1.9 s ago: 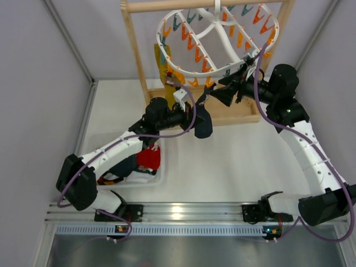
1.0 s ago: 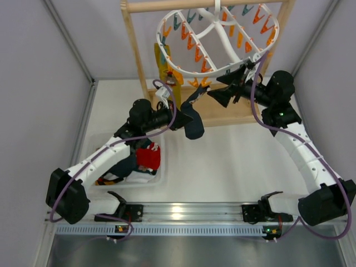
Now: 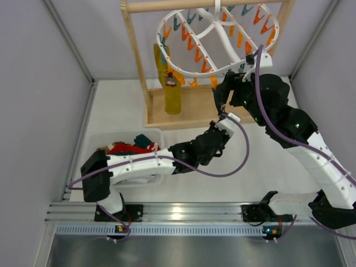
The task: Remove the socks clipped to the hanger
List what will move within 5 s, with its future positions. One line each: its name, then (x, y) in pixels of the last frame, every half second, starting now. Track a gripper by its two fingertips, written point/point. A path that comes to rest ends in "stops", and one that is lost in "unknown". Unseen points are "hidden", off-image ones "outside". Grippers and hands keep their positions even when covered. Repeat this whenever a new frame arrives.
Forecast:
dark navy sock: (220, 114) (238, 117) hidden hidden hidden hidden hidden hidden (236, 131) hidden hidden
mustard yellow sock: (173, 95) (180, 98) (191, 107) (185, 100) (186, 103) (184, 102) (190, 103) (185, 103) (188, 104) (198, 107) (200, 114)
mustard yellow sock: (163, 68) (164, 77) (165, 90) (166, 81) (166, 83) (165, 83) (168, 83) (166, 83) (166, 85) (171, 93) (172, 102)
white round clip hanger: (217, 39) (214, 40) (211, 41) (214, 41) (217, 40) (217, 40) (216, 40) (216, 40) (215, 41) (213, 41) (212, 41)
robot's left gripper: (225, 126)/(225, 126) (238, 123)/(238, 123) (240, 120)/(240, 120) (245, 121)/(245, 121) (248, 122)/(248, 122) (249, 122)/(249, 122) (250, 122)/(250, 122) (249, 125)/(249, 125) (238, 135)/(238, 135) (175, 129)/(175, 129) (127, 138)/(127, 138)
robot's right gripper: (217, 86)/(236, 84) (222, 78)/(242, 75) (229, 86)/(246, 83) (232, 78)/(248, 76) (232, 77)/(246, 76) (231, 78)/(244, 77) (236, 77)/(242, 76) (236, 76)/(242, 76) (235, 76)/(240, 75) (245, 75)/(251, 74) (241, 79)/(261, 77)

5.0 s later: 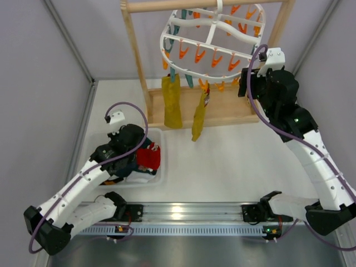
mustard yellow sock: (200, 114) (200, 103) (192, 109) (195, 104) (194, 105) (196, 106) (204, 109) (212, 106) (228, 107) (236, 107) (235, 108)
mustard yellow sock: (172, 102) (175, 89) (169, 93) (172, 89) (171, 91) (172, 90) (169, 92) (173, 92) (175, 96) (205, 109) (208, 107)
robot's left gripper: (125, 138)/(125, 138) (115, 154)/(133, 144) (115, 143)/(133, 133) (142, 130)/(161, 128) (175, 119)/(189, 128) (188, 109)/(199, 115) (205, 121)/(205, 121) (228, 121)/(228, 121) (242, 126)/(242, 126) (240, 128)/(240, 128) (237, 130)/(237, 130)
robot's right gripper: (241, 80)/(261, 77) (243, 87)/(267, 84) (247, 89)/(272, 87) (243, 93)/(268, 89) (244, 106)/(269, 98) (247, 122)/(269, 106) (250, 119)/(272, 106) (260, 98)/(284, 93) (236, 89)/(256, 84) (222, 96)/(240, 87) (225, 94)/(242, 87)

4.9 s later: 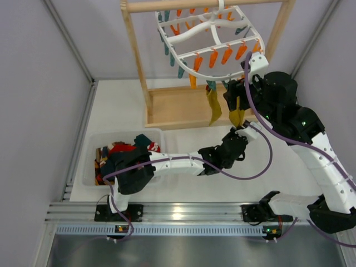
mustard yellow sock: (236, 108) (231, 108) (229, 110) (229, 110) (222, 142) (176, 132) (133, 142) (108, 151) (118, 156) (123, 160) (120, 158)
mustard yellow sock: (214, 105) (191, 111) (188, 101) (194, 105) (186, 100) (202, 112) (200, 109) (201, 109) (205, 109) (202, 108) (201, 107)
robot's left gripper: (238, 130)/(238, 130) (237, 130)/(237, 130) (236, 130)/(236, 130) (236, 131)/(236, 131) (231, 139)/(231, 139) (179, 127)/(179, 127) (117, 143)/(117, 143) (116, 153)/(133, 143) (128, 149)/(144, 142) (141, 137)/(158, 134) (181, 132)/(194, 142)
robot's right gripper: (225, 94)/(241, 87) (224, 92)/(239, 85) (217, 88)/(230, 82) (217, 85)/(229, 80) (223, 82)/(225, 81) (235, 80)/(238, 79) (237, 79)/(240, 78) (235, 80)/(238, 79) (235, 80)/(239, 79) (234, 80)/(238, 79) (227, 83)/(237, 80)

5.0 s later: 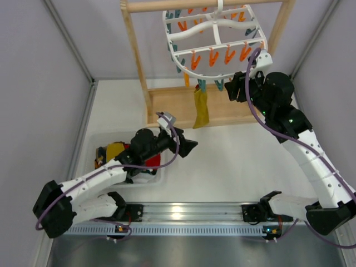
mustard yellow sock: (201, 107) (199, 106) (201, 108) (225, 109) (235, 117) hidden hidden hidden (232, 133) (189, 130) (136, 147)
robot's left gripper: (183, 131)/(197, 142) (188, 113)/(204, 124) (205, 119)/(206, 119) (231, 121)/(231, 121) (243, 127)/(243, 127) (244, 127)/(244, 127) (245, 128)/(245, 128) (245, 128)/(245, 128) (240, 137)/(240, 137) (187, 127)/(187, 127) (132, 139)/(132, 139)
robot's right gripper: (226, 83)/(238, 80) (225, 99)/(244, 90) (217, 112)/(229, 98) (204, 93)/(224, 85) (215, 92)/(237, 86) (234, 85)/(253, 82) (224, 86)/(239, 82) (231, 83)/(241, 81) (234, 81)/(238, 80) (226, 95)/(248, 91) (234, 111)/(258, 108)

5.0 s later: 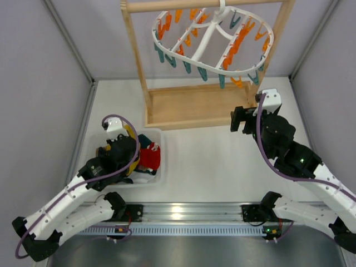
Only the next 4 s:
mustard yellow sock: (132, 149) (138, 157) stops
robot's left gripper: (131, 140)/(131, 140) (140, 161)/(141, 160) (131, 157)/(150, 150) (111, 139)/(133, 135) (99, 137)/(121, 131) (95, 139)/(118, 138) (97, 142)/(120, 141) stops
robot's right gripper: (233, 111)/(257, 108) (228, 124)/(249, 120) (230, 124)/(252, 120) (232, 125)/(256, 122) (246, 126)/(270, 127) (260, 131)/(286, 133) (259, 133)/(284, 134) stops

